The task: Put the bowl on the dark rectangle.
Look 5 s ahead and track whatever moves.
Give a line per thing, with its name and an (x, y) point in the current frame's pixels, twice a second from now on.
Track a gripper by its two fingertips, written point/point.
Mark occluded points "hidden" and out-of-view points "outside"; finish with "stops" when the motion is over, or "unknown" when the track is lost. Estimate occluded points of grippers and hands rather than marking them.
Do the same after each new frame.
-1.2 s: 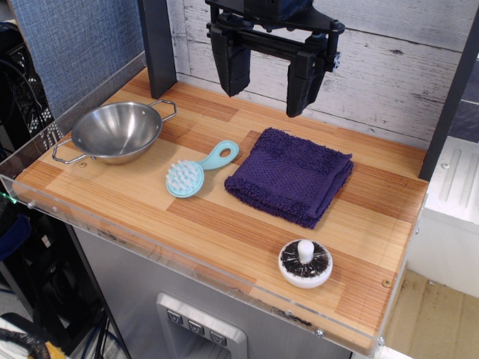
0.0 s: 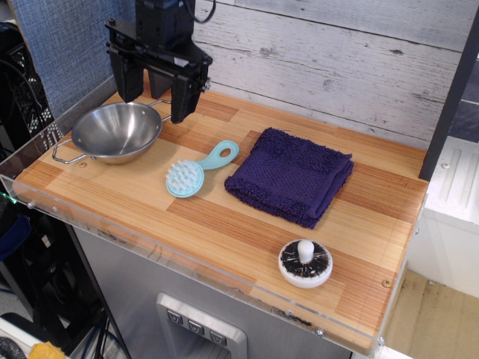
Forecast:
steel bowl with handles: (117, 132) (117, 132) (117, 132) (115, 130) (109, 122) (109, 103) (188, 92) (294, 122) (291, 145) (269, 150) (266, 158)
black robot gripper: (130, 101)/(178, 123) (135, 114)/(178, 135) (135, 130)/(175, 149) (136, 138)/(162, 152) (133, 129)/(144, 139) (132, 98)/(141, 105) (216, 87)/(226, 94) (326, 129)/(337, 137) (322, 156)/(334, 166) (299, 161)/(311, 172) (296, 171)/(308, 182)

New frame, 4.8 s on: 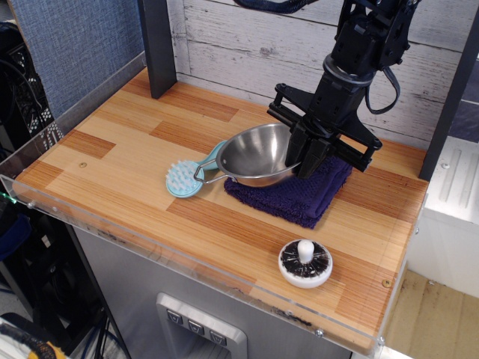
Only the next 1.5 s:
steel bowl with handles: (262, 155) (271, 161) (272, 161) (276, 162)
black robot gripper: (292, 166)/(303, 177) (299, 176)/(314, 188) (292, 180)/(316, 192) (271, 154)/(318, 171)

